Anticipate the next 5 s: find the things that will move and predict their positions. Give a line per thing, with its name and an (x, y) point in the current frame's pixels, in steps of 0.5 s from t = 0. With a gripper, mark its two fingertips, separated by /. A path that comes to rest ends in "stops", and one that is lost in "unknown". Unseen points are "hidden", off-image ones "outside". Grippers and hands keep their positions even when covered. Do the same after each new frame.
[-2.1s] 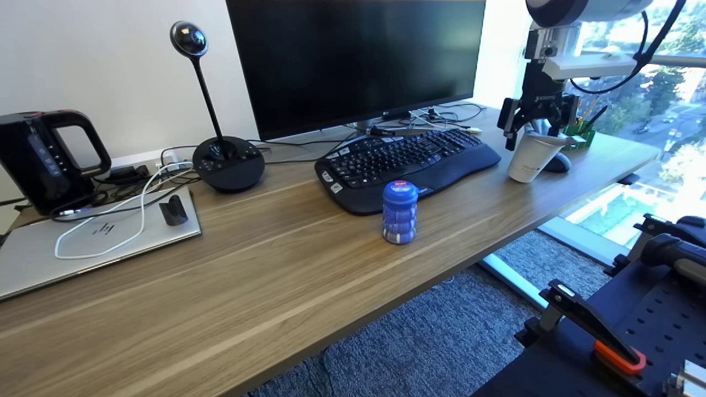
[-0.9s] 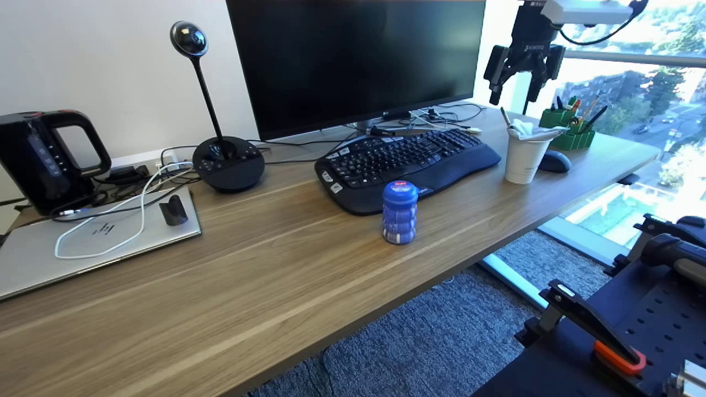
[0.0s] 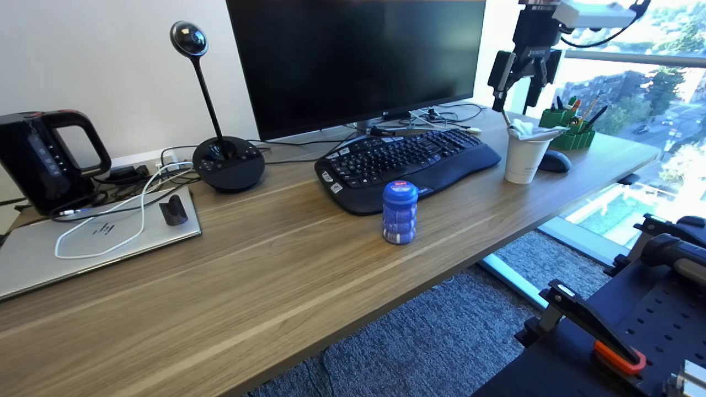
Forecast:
gripper: (528, 106)/(498, 111) (530, 115)/(502, 121) (525, 122)/(500, 130) (518, 126)/(495, 135) (519, 129)/(499, 139) (520, 129)/(501, 141) (521, 132)/(503, 144) (522, 138)/(504, 151) (524, 143)/(507, 157) stops

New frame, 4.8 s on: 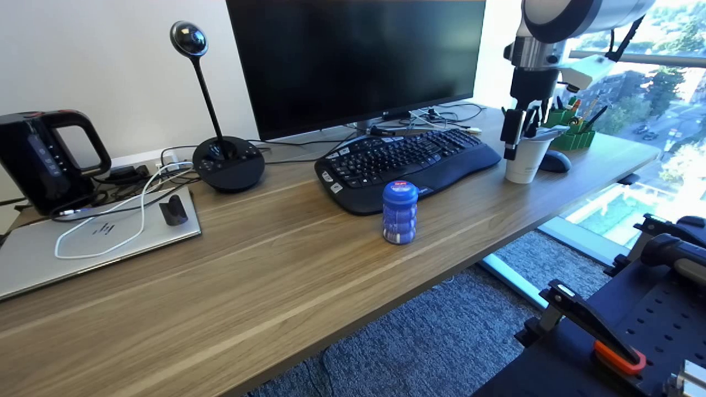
gripper: (526, 145)/(509, 159) (528, 149)/(511, 163) (523, 144)/(506, 158) (509, 125)/(492, 139) (507, 121)/(490, 135) (512, 122)/(496, 135) (526, 114)/(509, 128) (542, 114)/(524, 128) (556, 120)/(537, 134) (571, 128)/(550, 142) (571, 132)/(549, 146)

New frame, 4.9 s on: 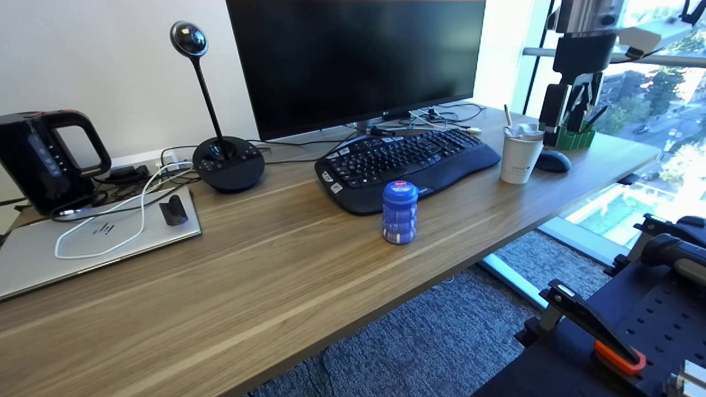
gripper: (571, 131)/(550, 145) (562, 133)/(541, 146) (552, 134)/(531, 148) (547, 136)/(526, 150) (546, 140)/(526, 155) (545, 140)/(526, 155) (545, 139)/(526, 155) (540, 138)/(521, 153) (537, 138)/(518, 153) (532, 136)/(514, 151) (525, 125)/(507, 140)

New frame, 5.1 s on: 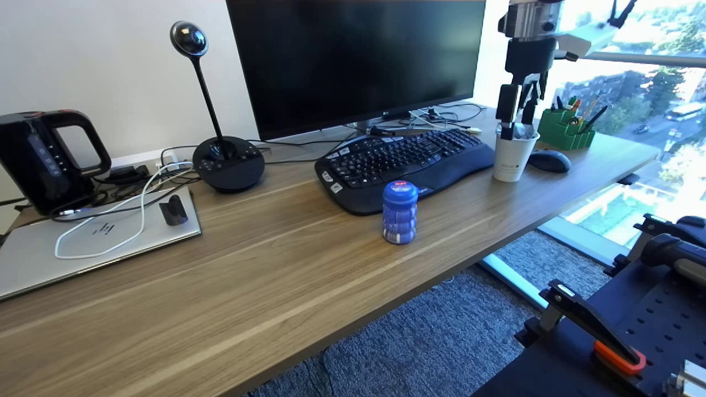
gripper: (525, 124)/(507, 139) (526, 124)/(508, 139) (528, 128)/(509, 143) (528, 137)/(510, 152) (529, 142)/(510, 157) (527, 141)/(508, 156) (514, 130)/(495, 144) (507, 127)/(488, 141) (508, 130)/(489, 144) (511, 136)/(492, 150) (515, 150)/(497, 165)

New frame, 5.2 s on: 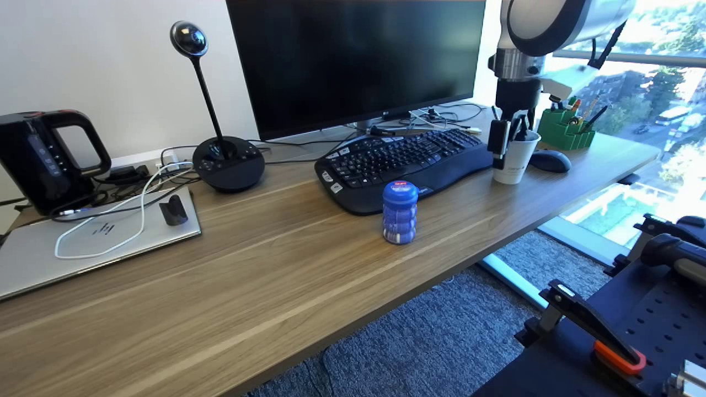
gripper: (516, 152)/(498, 168) (516, 154)/(498, 170) (507, 141)/(490, 157) (496, 117)/(480, 132) (495, 108)/(479, 123) (507, 112)/(478, 127) stops

